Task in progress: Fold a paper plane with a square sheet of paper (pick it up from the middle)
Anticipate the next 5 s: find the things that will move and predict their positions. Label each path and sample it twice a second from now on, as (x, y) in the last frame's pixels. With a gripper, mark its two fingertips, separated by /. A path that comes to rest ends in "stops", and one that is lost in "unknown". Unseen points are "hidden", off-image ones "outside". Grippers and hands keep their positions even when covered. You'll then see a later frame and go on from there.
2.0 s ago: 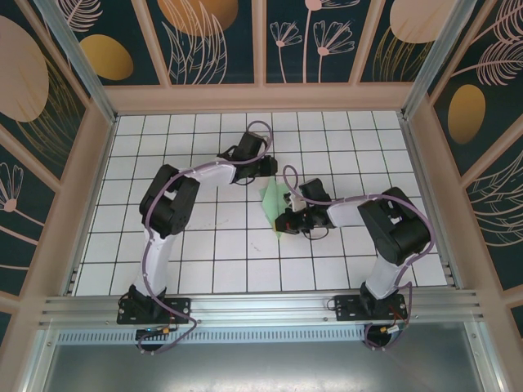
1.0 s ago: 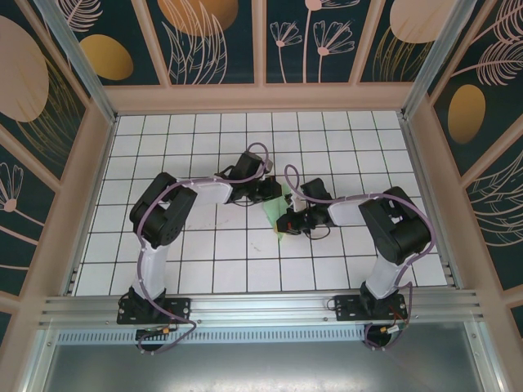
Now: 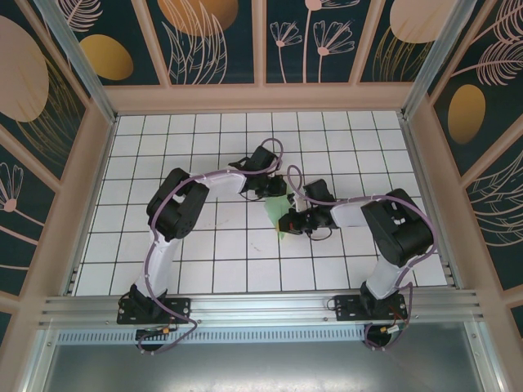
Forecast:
robot's left gripper: (280, 191)/(283, 191) (280, 191)/(284, 190) (279, 184)/(282, 183) (280, 180)/(283, 179) (267, 166)/(271, 165) (281, 193)/(282, 192) (279, 200)/(281, 200) stops

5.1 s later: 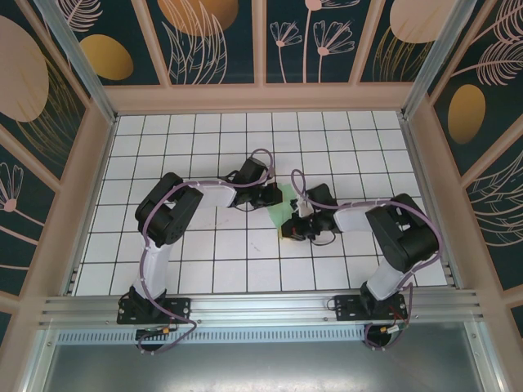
light green folded paper: (282, 206) (280, 206) (280, 206) (279, 206) (278, 207) (278, 208) (278, 208) (284, 197) (286, 195) (272, 222) (271, 228)
robot's left gripper: (280, 200)/(281, 199) (278, 199)/(281, 198) (278, 187)/(283, 186) (274, 210)/(278, 209) (271, 215)/(274, 215) (272, 217)/(273, 216) (272, 217)/(273, 216) (268, 217)/(272, 216) (226, 193)/(233, 189) (189, 198)/(195, 192) (196, 204)/(202, 199)
robot's right gripper: (280, 236)/(281, 236) (292, 219)/(296, 220) (295, 207)/(301, 211) (292, 207)/(299, 211) (289, 205)/(296, 210) (282, 204)/(288, 209) (275, 204)/(279, 207) (278, 206)/(278, 207) (289, 187)/(290, 187) (266, 219)/(269, 217) (259, 226)/(271, 219)

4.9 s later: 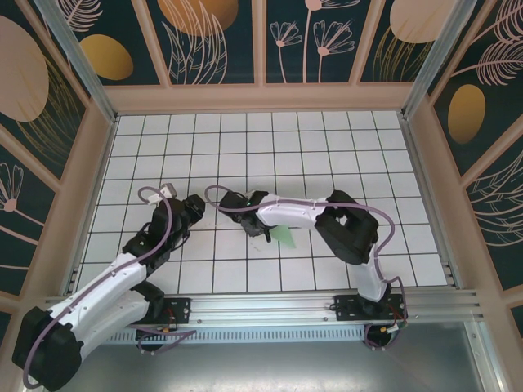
light green folded paper: (270, 226) (271, 230) (266, 223) (263, 220) (263, 219) (263, 217) (264, 215) (266, 214) (268, 213) stops
robot's left gripper: (193, 203)/(199, 198) (209, 210)/(214, 206) (223, 217)/(232, 209) (236, 208)/(245, 195) (243, 209)/(248, 194) (245, 204)/(247, 198) (247, 202)/(247, 201) (248, 201)/(248, 200) stops
robot's right gripper: (259, 225)/(270, 219) (262, 229)/(265, 227) (259, 223)/(260, 222) (257, 223)/(259, 222) (256, 227)/(257, 226) (255, 228)/(261, 224) (260, 230)/(269, 222) (275, 238)/(282, 227) (271, 239)/(277, 227) (276, 235)/(281, 224) (279, 228)/(279, 227)

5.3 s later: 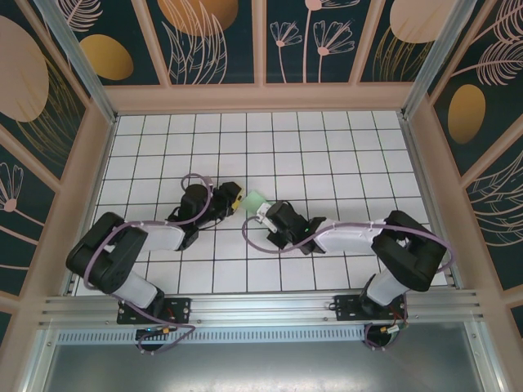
light green folded paper: (263, 209) (258, 202) (259, 203) (260, 202) (263, 198) (264, 195) (264, 195) (259, 200) (253, 205) (259, 209) (262, 209)
robot's left gripper: (240, 197)/(242, 188) (222, 195)/(230, 187) (241, 196)/(248, 189) (250, 196)/(257, 190) (251, 197)/(257, 191) (252, 195)/(258, 188) (253, 194)/(258, 188) (252, 194)/(258, 187) (242, 188)/(249, 180) (246, 201)/(253, 195) (253, 208)/(259, 203)
robot's right gripper: (274, 226)/(274, 226) (262, 216)/(263, 216) (257, 213)/(257, 213) (259, 211)/(260, 211) (261, 206)/(269, 205) (262, 213)/(272, 203) (265, 211)/(271, 203) (267, 211)/(268, 210) (258, 217)/(258, 217) (261, 221)/(262, 221) (265, 221)/(265, 221)

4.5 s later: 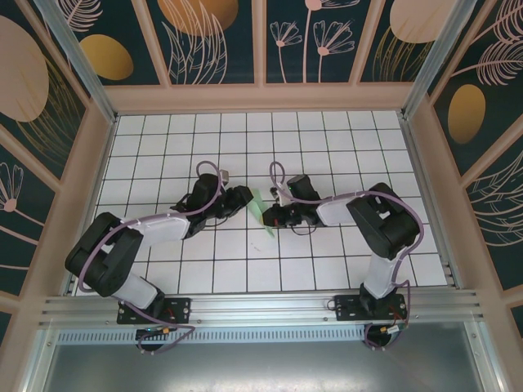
light green folded paper: (259, 209) (262, 209) (264, 208) (267, 207) (272, 204) (278, 200) (284, 196) (286, 196) (286, 198) (283, 201) (278, 206)
robot's left gripper: (246, 200)/(252, 195) (252, 208)/(259, 203) (260, 203)/(267, 198) (264, 201)/(272, 196) (266, 202)/(274, 197) (267, 201)/(275, 196) (269, 199)/(276, 194) (270, 200)/(277, 196) (271, 201)/(278, 197) (277, 204)/(283, 200) (279, 201)/(280, 200)
robot's right gripper: (261, 221)/(262, 221) (265, 221)/(265, 221) (268, 217)/(268, 218) (271, 217)/(271, 217) (274, 212)/(277, 214) (272, 213)/(281, 214) (273, 216)/(283, 213) (289, 207)/(298, 206) (295, 204)/(298, 204) (296, 207)/(298, 207) (289, 208)/(292, 209)

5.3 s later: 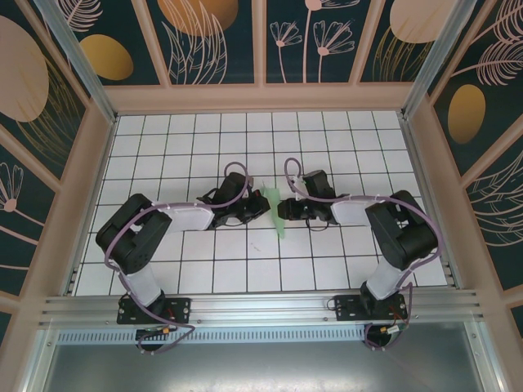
light green folded paper: (275, 208) (270, 203) (271, 203) (271, 203) (269, 204) (275, 207) (279, 207) (283, 207) (288, 207) (283, 212) (274, 220)
robot's left gripper: (269, 207)/(270, 207) (263, 210)/(264, 210) (263, 210)/(263, 210) (263, 210)/(264, 210) (263, 210)/(265, 208) (256, 197)/(266, 190) (264, 203)/(272, 198) (273, 204)/(280, 200) (282, 199)/(289, 195) (264, 198)/(270, 195) (258, 201)/(264, 198)
robot's right gripper: (278, 211)/(283, 211) (271, 218)/(281, 214) (265, 230)/(276, 222) (270, 225)/(279, 219) (273, 222)/(273, 221) (281, 220)/(282, 219) (284, 220)/(284, 220) (289, 221)/(290, 221) (295, 224)/(296, 224) (286, 221)/(287, 221) (283, 235)/(284, 235)

